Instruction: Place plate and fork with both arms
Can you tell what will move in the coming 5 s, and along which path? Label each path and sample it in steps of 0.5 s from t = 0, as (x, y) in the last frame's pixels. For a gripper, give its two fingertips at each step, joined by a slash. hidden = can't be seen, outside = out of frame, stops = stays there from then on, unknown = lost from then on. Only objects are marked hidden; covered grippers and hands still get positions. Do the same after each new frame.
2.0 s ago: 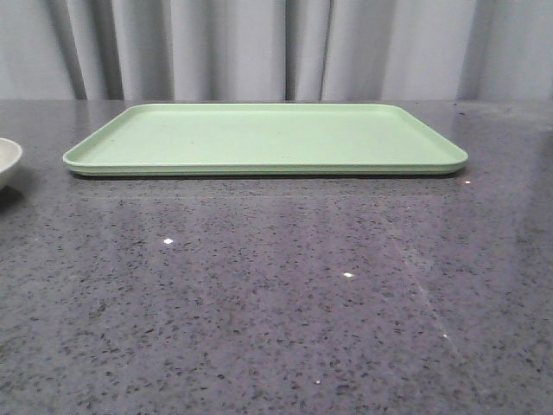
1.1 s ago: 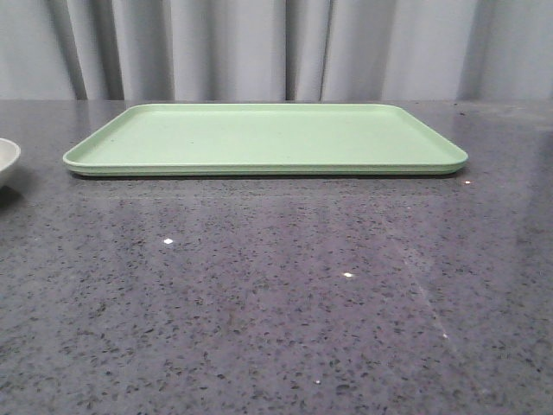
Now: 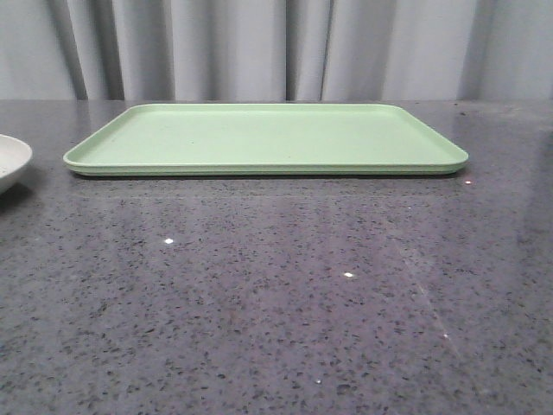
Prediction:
cream plate: (11, 161) (22, 95) (45, 38) (131, 27) (247, 78) (256, 103) (258, 118) (257, 125) stops
yellow fork: hidden hidden (44, 31) (170, 15) (282, 72) (287, 100) (288, 114) (286, 120) stops
light blue spoon: hidden hidden (21, 31) (132, 18) (246, 74) (253, 100) (255, 114) (253, 122) stops
robot's left gripper: outside outside outside outside (148, 67)/(150, 65) (161, 98)/(163, 96) (161, 104)/(163, 103) (160, 117)/(162, 116) (160, 118)/(162, 117) (148, 125)/(180, 103) (111, 78)/(148, 55)

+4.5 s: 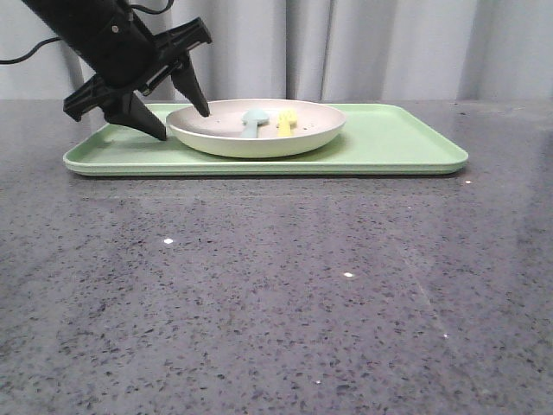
robot's left gripper: (148, 125)/(180, 103) (111, 78)/(148, 55) outside outside outside stops
robot's right gripper: outside outside outside outside outside outside outside outside (265, 70)/(314, 71) (256, 112)/(304, 112) (258, 115)/(306, 114)

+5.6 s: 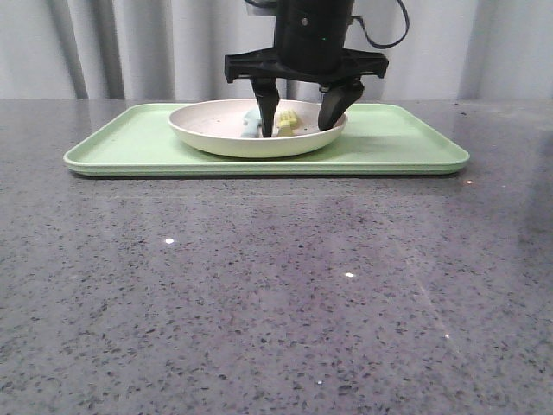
yellow fork: (286, 124) (286, 123) (287, 121) (300, 118) (342, 110) (383, 102) (378, 111) (378, 135) (372, 140) stops
robot's right gripper: (260, 139)/(307, 136) (260, 141)/(295, 140) (272, 142)/(279, 142) (280, 127)/(288, 127) (366, 63)/(374, 64) (368, 114)/(376, 114) (361, 124)/(369, 124) (363, 147)/(371, 148) (357, 147)/(374, 148) (362, 112)/(392, 114) outside

